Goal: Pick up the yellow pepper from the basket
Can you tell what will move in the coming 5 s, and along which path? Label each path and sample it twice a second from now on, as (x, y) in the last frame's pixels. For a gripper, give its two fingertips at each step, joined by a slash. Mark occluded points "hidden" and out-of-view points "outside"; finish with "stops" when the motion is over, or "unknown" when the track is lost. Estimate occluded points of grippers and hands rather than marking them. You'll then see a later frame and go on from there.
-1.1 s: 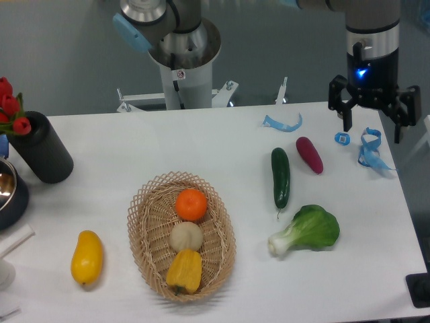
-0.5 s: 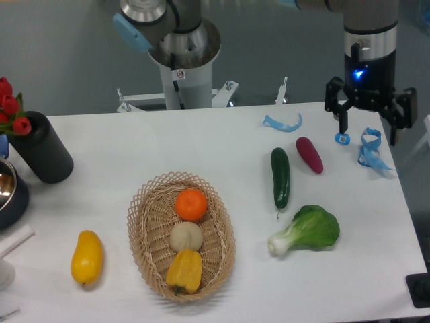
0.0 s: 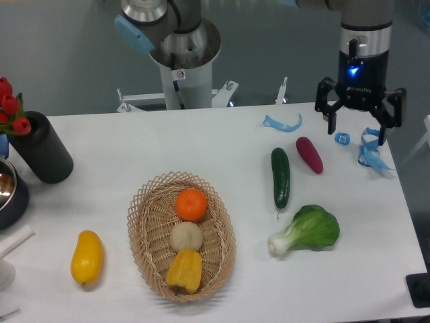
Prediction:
gripper: (378, 144)/(332, 133) (346, 159)/(300, 151) (308, 185)/(264, 176) (262, 230)/(221, 216) (230, 254)/(192, 237) (219, 264)/(183, 247) (215, 266)/(179, 251) (214, 268)/(178, 254) (207, 269)/(171, 254) (206, 269)/(170, 255) (202, 269)/(170, 256)

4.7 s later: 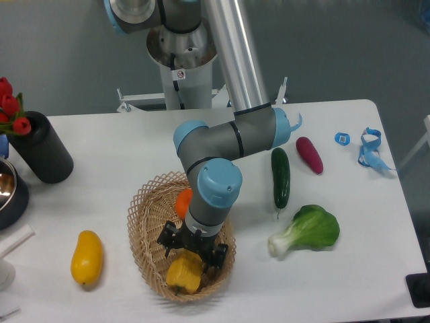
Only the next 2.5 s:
yellow bell pepper: (184, 271) (180, 271) (181, 270) (204, 267) (256, 261) (318, 246)
gripper: (205, 269)/(170, 255) (196, 268)/(174, 259) (193, 267)/(177, 261) (207, 262)/(190, 255) (265, 257)/(244, 253) (337, 241)/(312, 238)

